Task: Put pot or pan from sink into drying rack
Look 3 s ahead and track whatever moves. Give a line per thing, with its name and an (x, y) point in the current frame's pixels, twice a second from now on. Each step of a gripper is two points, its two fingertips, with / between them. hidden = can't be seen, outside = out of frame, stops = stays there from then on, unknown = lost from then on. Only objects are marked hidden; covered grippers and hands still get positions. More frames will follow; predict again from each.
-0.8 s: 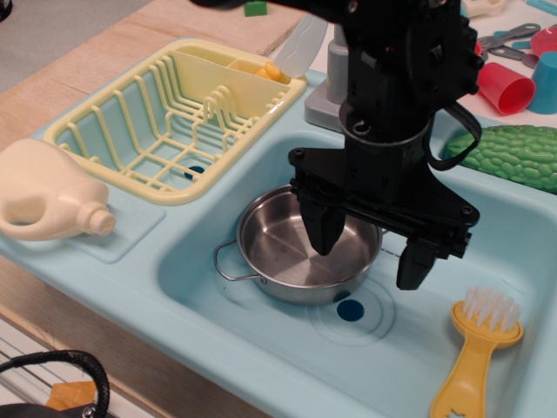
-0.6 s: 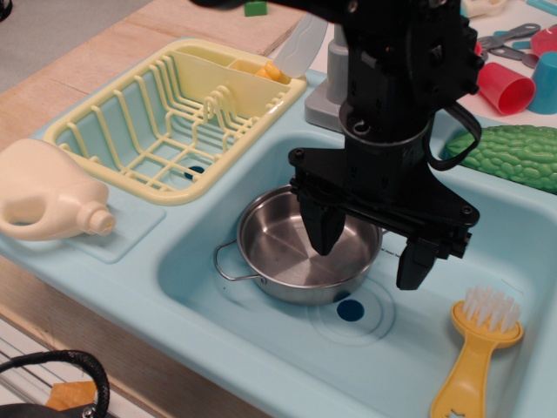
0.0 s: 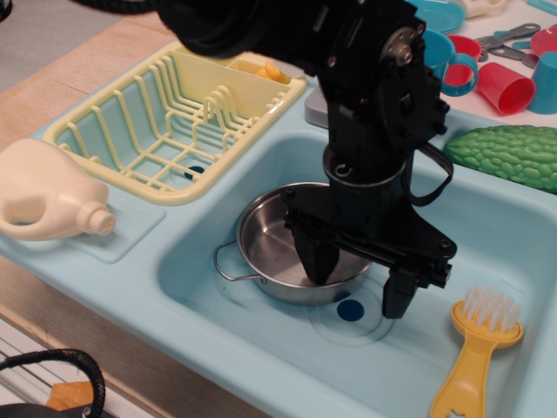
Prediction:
small silver pot: (309, 243) (292, 260) (298, 235) (286, 172) (236, 116) (191, 93) (153, 88)
black robot gripper: (319, 284)/(393, 317) (336, 303)/(364, 318) (353, 275)/(371, 285) (345, 214)/(364, 225) (292, 151)/(309, 161) (239, 119)/(255, 129) (193, 108)/(208, 118)

